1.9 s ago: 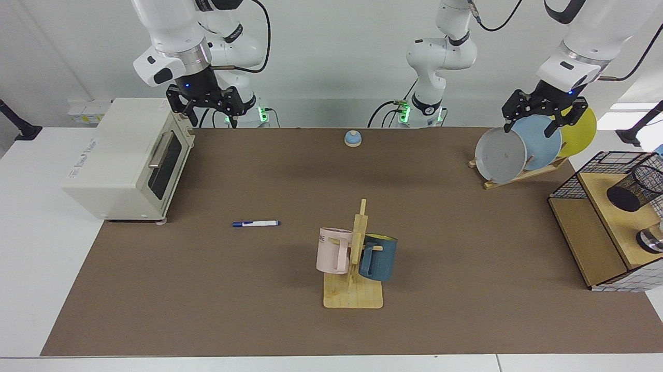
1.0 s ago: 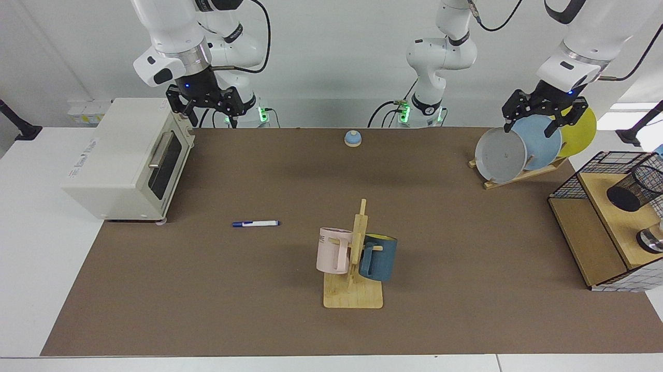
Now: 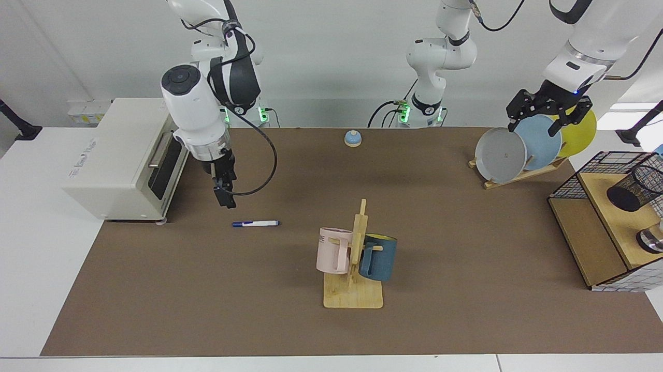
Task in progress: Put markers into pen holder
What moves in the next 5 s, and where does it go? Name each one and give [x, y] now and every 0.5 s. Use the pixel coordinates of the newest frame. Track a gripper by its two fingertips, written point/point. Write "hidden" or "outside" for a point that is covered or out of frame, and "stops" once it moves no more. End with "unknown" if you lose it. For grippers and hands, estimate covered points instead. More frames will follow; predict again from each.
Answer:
blue and white marker: [256, 223] [256, 223] [256, 223] [256, 223] [256, 223] [256, 223] [256, 225] [255, 217] [267, 184] [324, 143] [358, 137]
robot's left gripper: [512, 130]/[549, 133] [510, 129]/[547, 133] [509, 127]/[545, 131] [508, 126]/[544, 129] [501, 123]/[537, 127] [501, 123]/[537, 127] [501, 123]/[537, 127] [501, 123]/[537, 127] [500, 123]/[536, 127] [485, 120]/[521, 130] [443, 116]/[474, 136]
robot's right gripper: [233, 180]/[233, 206] [236, 193]/[235, 218] [244, 212]/[243, 237] [248, 217]/[247, 239] [252, 216]/[253, 236] [249, 220]/[250, 234] [248, 226]/[249, 230] [246, 218]/[247, 222] [257, 184]/[259, 188] [315, 144]/[316, 148] [360, 136]/[362, 140]

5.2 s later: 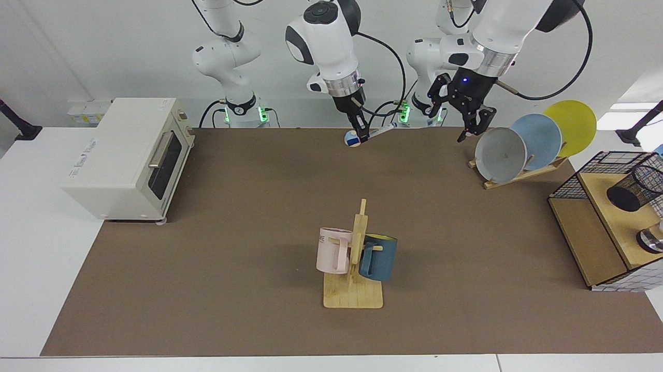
blue and white marker: [371, 134] [375, 136] [379, 139] [377, 139] [377, 140] [376, 141] [376, 141] [376, 142] [378, 142] [382, 142] [391, 143]
robot's left gripper: [433, 118]/[459, 140] [410, 120]/[428, 144] [386, 120]/[400, 144] [384, 124]/[397, 146] [381, 127]/[392, 146] [381, 132]/[389, 144] [383, 132]/[390, 144] [388, 137]/[391, 141] [390, 138]/[393, 142] [394, 138]/[396, 142] [403, 139]/[407, 143]
robot's right gripper: [361, 137]/[363, 141] [366, 138]/[368, 141] [370, 143]/[372, 146] [369, 142]/[371, 146] [369, 142]/[371, 145] [368, 142]/[371, 146] [367, 143]/[370, 146] [368, 143]/[371, 146] [365, 139]/[373, 149] [338, 134]/[357, 150] [295, 131]/[323, 140]

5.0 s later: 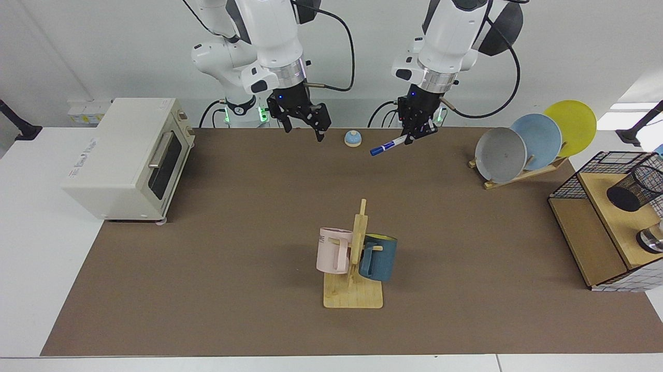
blue and white marker: [392, 144] [399, 145] [405, 144] [439, 140] [514, 133] [598, 126] [647, 123] hidden hidden hidden hidden
robot's left gripper: [404, 139]/[407, 143] [411, 139]/[414, 143] [414, 139]/[418, 143] [447, 132]/[451, 136] [534, 120]/[539, 123] [622, 113]/[628, 117] outside outside outside outside outside
robot's right gripper: [291, 131]/[321, 139] [233, 134]/[267, 137] [202, 132]/[238, 134] [200, 131]/[237, 134] [202, 131]/[238, 134] [202, 129]/[238, 131] [198, 127]/[235, 130] stops

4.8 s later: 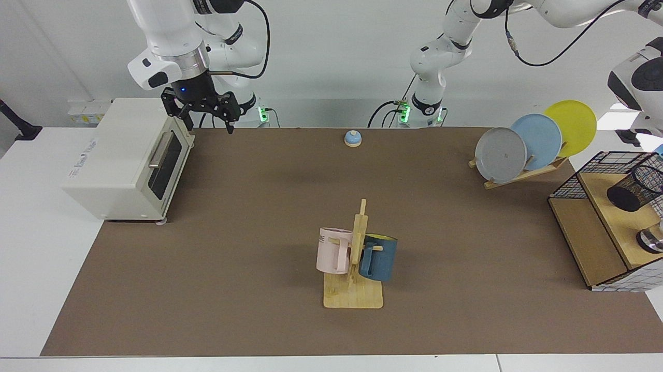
blue and white marker: hidden hidden [658, 187] [649, 188] stops
robot's left gripper: outside outside outside outside outside outside outside outside [653, 144]/outside [585, 134]/[627, 150] [524, 132]/[566, 141]

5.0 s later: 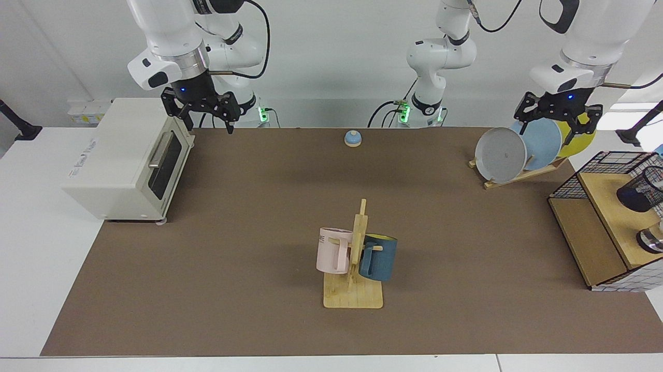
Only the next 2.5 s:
robot's left gripper: [524, 132]/[565, 141] [500, 134]/[540, 139] [499, 133]/[538, 137] [492, 131]/[529, 135] [493, 126]/[530, 130] [495, 123]/[533, 127]

